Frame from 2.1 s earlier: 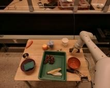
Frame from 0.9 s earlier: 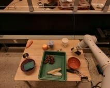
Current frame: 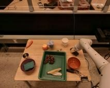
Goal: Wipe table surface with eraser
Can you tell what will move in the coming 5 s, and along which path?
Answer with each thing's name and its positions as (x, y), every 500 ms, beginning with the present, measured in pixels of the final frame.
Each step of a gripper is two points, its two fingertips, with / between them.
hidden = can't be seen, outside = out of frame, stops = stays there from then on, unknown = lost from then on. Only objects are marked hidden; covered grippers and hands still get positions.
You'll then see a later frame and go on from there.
black eraser: (74, 52) (74, 52) (74, 52) (74, 53) (76, 54) (78, 52) (76, 48) (72, 49) (75, 53) (79, 52) (79, 52)
robot's right gripper: (72, 51)/(72, 51) (72, 51)/(71, 51) (72, 51)/(71, 51) (72, 52)/(71, 52) (73, 53)/(73, 53) (77, 51)/(77, 51) (74, 47)/(74, 47) (70, 48)/(70, 48) (72, 52)/(72, 52) (79, 51)/(78, 51) (77, 47)/(76, 47)

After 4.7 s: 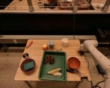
black eraser: (81, 51) (78, 52) (76, 53) (74, 54) (81, 53) (81, 49) (74, 49) (74, 49) (79, 51) (82, 50) (80, 47)
robot's right gripper: (79, 49)/(78, 49) (75, 47)/(74, 47) (71, 49)/(70, 49) (72, 53)/(72, 53) (80, 51)/(79, 51) (80, 48)/(79, 48) (72, 47)/(72, 47) (69, 49)/(68, 49) (74, 51)/(74, 51) (81, 49)/(80, 49) (78, 44)/(78, 45)

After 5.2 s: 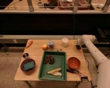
black eraser: (78, 45) (72, 47) (71, 51) (75, 54) (79, 51) (76, 49) (72, 48) (70, 51) (74, 51) (78, 52) (78, 49)
robot's right gripper: (76, 44)/(75, 44) (70, 46)/(69, 46) (69, 50)/(69, 50) (73, 53)/(73, 53) (77, 50)/(77, 50) (74, 46)/(74, 47) (70, 46)/(69, 47) (67, 51)/(66, 51) (70, 53)/(70, 53) (76, 51)/(76, 51) (77, 48)/(76, 48)

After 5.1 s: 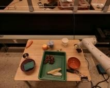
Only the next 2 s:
black eraser: (78, 48) (72, 47) (70, 51) (71, 53) (75, 53)
robot's right gripper: (76, 47)/(75, 47) (70, 46)/(70, 46) (67, 49)/(67, 49) (69, 52)/(68, 52) (72, 52)/(72, 52)

